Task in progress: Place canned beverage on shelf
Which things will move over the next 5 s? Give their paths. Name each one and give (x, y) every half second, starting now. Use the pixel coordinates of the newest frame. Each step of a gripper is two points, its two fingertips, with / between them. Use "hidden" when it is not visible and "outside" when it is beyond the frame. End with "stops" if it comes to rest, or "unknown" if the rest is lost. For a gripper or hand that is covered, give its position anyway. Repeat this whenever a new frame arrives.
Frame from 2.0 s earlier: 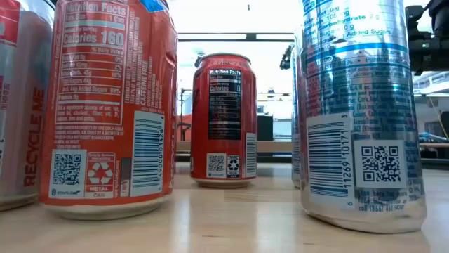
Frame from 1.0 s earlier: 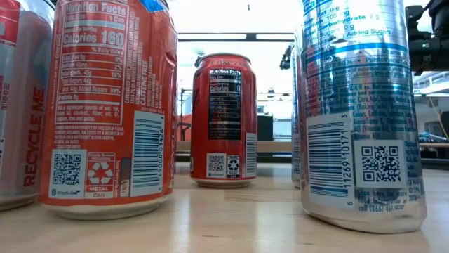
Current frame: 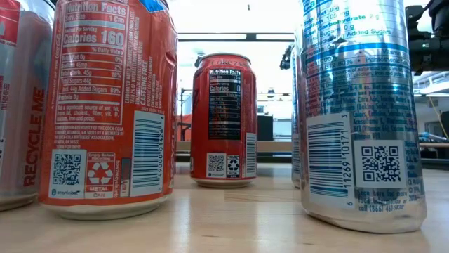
robot's left gripper: (136, 42)/(136, 38) (136, 42)/(136, 38) (134, 19)/(133, 10) (148, 3)/outside outside outside outside outside outside stops
robot's right gripper: (335, 49)/(335, 66) (335, 48)/(335, 65) (349, 12)/(348, 34) (326, 1)/(328, 17) outside/(280, 2) outside/(249, 6) outside/(231, 1) outside (213, 10)/(210, 30) (215, 23)/(206, 48) (290, 21)/(259, 54)

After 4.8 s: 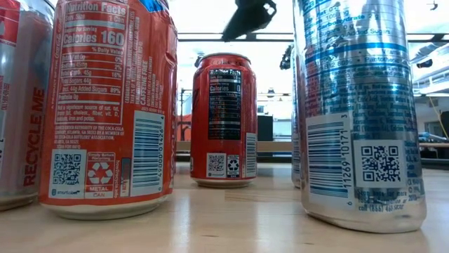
slim silver and blue can: (319, 117) (319, 117) (319, 117) (314, 117) (305, 99) (295, 67) (284, 78) (287, 88) (294, 104) (294, 109) (294, 110)
robot's right gripper: (242, 9)/(226, 42) (308, 23)/(275, 56) (321, 59)/(288, 82) (310, 72)/(287, 87) (302, 68)/(284, 81) (284, 24)/(271, 40) (274, 52)/(267, 60) (284, 66)/(277, 73) (294, 85)/(284, 90) (291, 83)/(282, 90) (290, 86)/(281, 92)

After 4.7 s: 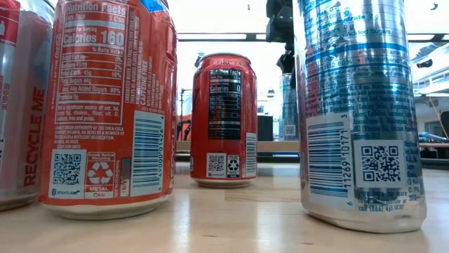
robot's left gripper: outside outside outside outside outside outside outside (177, 4)/outside stops
robot's right gripper: (290, 85)/(280, 92) (289, 85)/(280, 92) (273, 56)/(266, 65) (274, 24)/(262, 40) (252, 22)/(236, 44) (233, 6)/(216, 35) (230, 15)/(214, 37) (232, 8)/(214, 33) (226, 10)/(209, 36) outside/(206, 28) outside/(203, 25)

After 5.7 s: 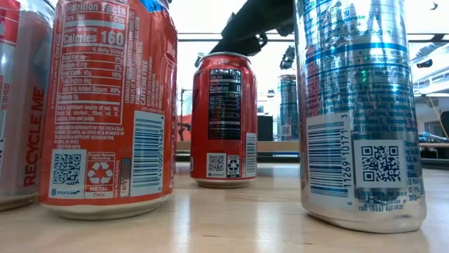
red Coke Zero can with black label: (224, 120) (223, 120) (222, 120) (222, 120) (222, 120) (222, 121) (223, 109) (228, 79) (231, 78) (234, 84) (239, 103)
robot's right gripper: (221, 40)/(208, 62) (235, 61)/(218, 78) (224, 49)/(212, 73) (225, 52)/(206, 77) (227, 78)/(210, 97) (224, 81)/(211, 96) (225, 71)/(212, 85) (229, 44)/(217, 62) (230, 33)/(229, 47) (230, 62)/(235, 69) (234, 81)/(239, 87)

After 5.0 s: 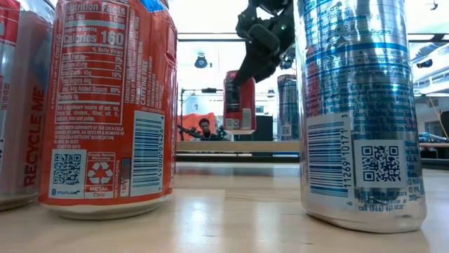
red Coke Zero can with black label: (239, 103) (240, 112) stops
robot's left gripper: (175, 1)/outside (175, 1)/outside (175, 1)/outside (175, 1)/outside (175, 1)/outside outside outside outside (178, 4)/outside (178, 20)/outside (167, 56)/(170, 34)
robot's right gripper: (234, 81)/(239, 87) (237, 91)/(241, 97) (237, 94)/(242, 100) (236, 90)/(242, 96) (235, 74)/(241, 78) (226, 36)/(227, 47) outside/(201, 19) outside/(230, 13) (272, 13)/(265, 24) (271, 35)/(262, 41) (271, 23)/(261, 31)

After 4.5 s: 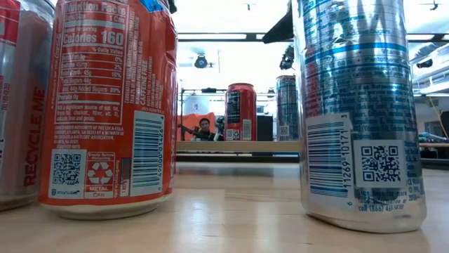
crimson soda can with white print: hidden hidden hidden hidden hidden hidden hidden hidden (201, 49) (216, 67) (242, 69)
robot's left gripper: (178, 20)/outside (167, 56)/(170, 34) (164, 70)/(171, 54) (160, 80)/(167, 64) (157, 81)/(164, 66) (156, 95)/(161, 82) (159, 98)/(158, 87) (167, 78)/(164, 65) (204, 36)/(198, 14) (224, 49)/(214, 41) (248, 49)/(231, 52)
robot's right gripper: (271, 35)/(262, 41) (271, 23)/(261, 31) (271, 23)/(261, 32) (272, 24)/(262, 32) (272, 21)/(261, 31) (273, 21)/(261, 31) (273, 22)/(261, 30) outside/(270, 2) outside outside outside

